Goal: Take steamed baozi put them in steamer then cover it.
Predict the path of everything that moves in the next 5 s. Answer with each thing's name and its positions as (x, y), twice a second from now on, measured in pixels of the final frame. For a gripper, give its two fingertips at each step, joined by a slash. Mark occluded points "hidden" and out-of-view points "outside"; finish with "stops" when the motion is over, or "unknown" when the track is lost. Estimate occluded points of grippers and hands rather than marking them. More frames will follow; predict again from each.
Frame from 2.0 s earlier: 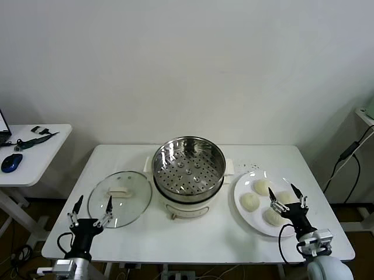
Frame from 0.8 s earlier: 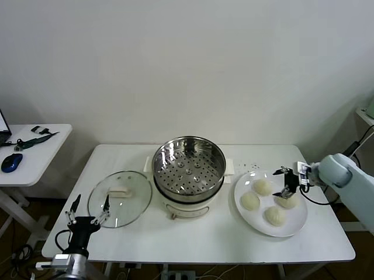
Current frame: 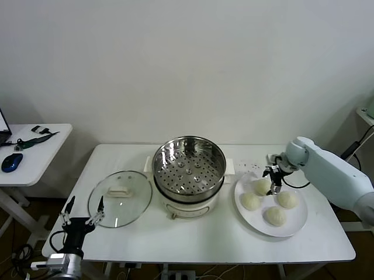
white steamed baozi: (263, 187) (263, 187) (261, 179) (250, 151) (213, 131) (193, 143) (190, 155) stops
robot's left gripper: (74, 196)/(102, 195) (74, 196)/(102, 196) (74, 197)/(101, 197) (76, 198)/(104, 198) (78, 198)/(105, 199) (78, 200)/(105, 200) (79, 201)/(106, 202) (79, 202)/(106, 202) (80, 201)/(107, 201) (82, 202)/(109, 203) (79, 206)/(107, 206)
robot's right gripper: (265, 179)/(268, 197) (263, 181)/(266, 196) (263, 172)/(267, 186) (243, 129)/(254, 142) (199, 126)/(215, 132) (185, 147)/(202, 149) (183, 157)/(200, 158) (182, 154)/(203, 156) (202, 133)/(220, 145) (249, 150)/(257, 169) (258, 181)/(263, 200)

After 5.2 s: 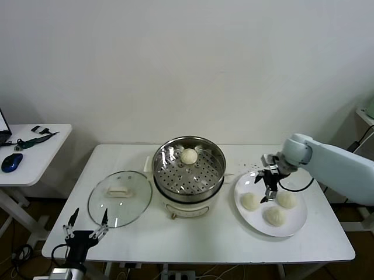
white steamed baozi: (250, 201) (250, 201) (251, 195) (254, 184) (225, 155) (197, 144) (177, 161) (172, 171) stops
robot's left gripper: (78, 207)/(106, 208) (78, 211)/(106, 211) (78, 211)/(106, 211) (79, 212)/(107, 212) (87, 211)/(114, 212) (88, 208)/(115, 209) (86, 205)/(113, 207) (84, 205)/(111, 207) (84, 207)/(112, 208) (85, 207)/(113, 208) (81, 209)/(109, 210)
robot's right gripper: (256, 187)/(260, 207) (250, 193)/(255, 212) (250, 195)/(253, 210) (254, 170)/(257, 185) (228, 134)/(231, 150) (191, 140)/(193, 155) (174, 159)/(177, 174) (172, 164)/(176, 183) (186, 150)/(191, 170) (236, 158)/(243, 179) (267, 191)/(274, 213)

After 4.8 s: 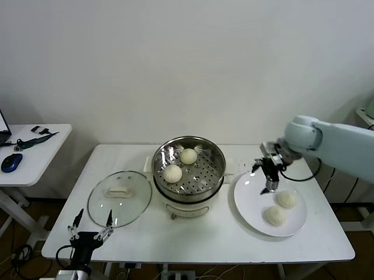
white steamed baozi: (275, 216) (275, 216) (275, 216) (275, 213) (267, 182) (234, 152) (204, 165) (193, 182) stops
robot's left gripper: (83, 208)/(111, 209) (78, 212)/(106, 212) (76, 214)/(104, 214) (75, 213)/(104, 213) (76, 214)/(104, 214) (78, 212)/(106, 213) (79, 214)/(107, 215) (79, 219)/(107, 219) (81, 217)/(109, 217) (82, 217)/(110, 217) (82, 214)/(110, 215)
robot's right gripper: (259, 180)/(266, 201) (273, 201)/(281, 222) (273, 207)/(281, 227) (273, 206)/(280, 223) (262, 172)/(273, 187) (223, 143)/(240, 151) (189, 167)/(207, 169) (185, 186)/(204, 186) (184, 178)/(207, 178) (212, 145)/(232, 157) (267, 158)/(277, 178)

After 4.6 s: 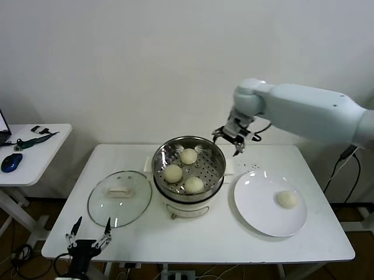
white steamed baozi: (286, 199) (286, 199) (286, 199) (286, 199) (283, 191) (277, 178) (238, 157) (205, 146) (203, 164) (206, 168) (206, 167)
robot's left gripper: (82, 216)/(110, 217) (83, 214)/(110, 215) (80, 218)/(108, 218) (81, 219)/(109, 219) (80, 219)/(108, 220) (82, 218)/(110, 219) (88, 217)/(116, 219) (91, 213)/(118, 215) stops
robot's right gripper: (223, 143)/(240, 158) (273, 164)/(282, 184) (288, 188)/(295, 208) (286, 190)/(292, 209) (286, 192)/(290, 207) (275, 171)/(279, 185) (239, 131)/(242, 146) (203, 142)/(206, 157) (205, 161)/(208, 176) (208, 161)/(211, 176) (207, 155)/(210, 173)

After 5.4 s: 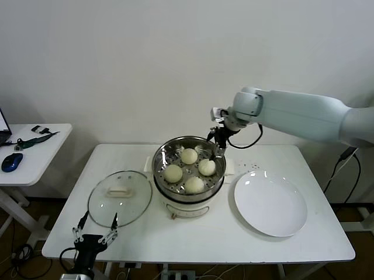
glass lid with white handle: (120, 198) (120, 198) (120, 198) (120, 198) (120, 198) (120, 198) (120, 198) (120, 198) (111, 195) (95, 187) (103, 167)
robot's left gripper: (89, 210)/(116, 212) (86, 207)/(114, 209) (81, 197)/(108, 204) (98, 185)/(113, 200) (121, 184)/(126, 199) (119, 179)/(121, 193) (118, 172)/(120, 186) (121, 175)/(122, 182) (114, 175)/(114, 177) (97, 164)/(98, 166) (101, 141)/(102, 142)
robot's right gripper: (210, 140)/(212, 160) (220, 129)/(215, 150) (237, 120)/(223, 136) (266, 136)/(247, 145) (288, 158)/(268, 163) (295, 167)/(274, 171) (298, 173)/(277, 177) (298, 176)/(277, 180) (299, 174)/(278, 179) (303, 173)/(282, 178) (299, 173)/(279, 178)

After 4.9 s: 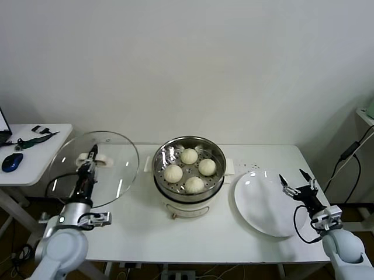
glass lid with white handle: (93, 170) (139, 158) (176, 157) (191, 164) stops
robot's left gripper: (96, 145)/(96, 147) (138, 133)/(139, 135) (178, 134)/(178, 136) (193, 139)/(193, 141) (191, 141)/(191, 142) (190, 142)/(190, 143) (187, 140)/(188, 146) (177, 141)/(179, 158) (143, 144)/(155, 162) (97, 174)/(122, 182) (83, 184)/(110, 185)
robot's right gripper: (300, 173)/(279, 178) (297, 171)/(276, 176) (299, 171)/(278, 176) (301, 173)/(281, 178) (300, 174)/(280, 179) (300, 175)/(280, 180) (300, 174)/(280, 180) (300, 173)/(279, 178) (297, 173)/(277, 178) (293, 174)/(273, 179) (291, 176)/(270, 180)

